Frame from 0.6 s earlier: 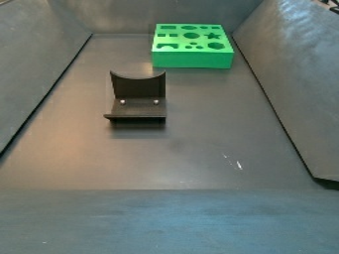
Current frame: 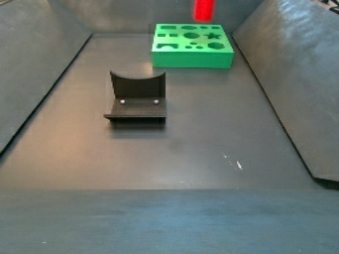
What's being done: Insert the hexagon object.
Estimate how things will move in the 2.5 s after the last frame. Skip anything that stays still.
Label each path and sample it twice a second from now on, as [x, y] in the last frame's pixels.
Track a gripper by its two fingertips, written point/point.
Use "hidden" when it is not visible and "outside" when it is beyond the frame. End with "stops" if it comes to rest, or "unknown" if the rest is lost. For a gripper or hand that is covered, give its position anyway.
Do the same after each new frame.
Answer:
red hexagonal peg: [204, 3] [219, 19] [224, 27] [221, 27] [220, 29] [220, 32]
robot gripper: outside [210, 11]/[230, 12] [215, 20]/[234, 21] [212, 21]/[233, 22] [211, 22]/[231, 23] [211, 28]/[230, 29]

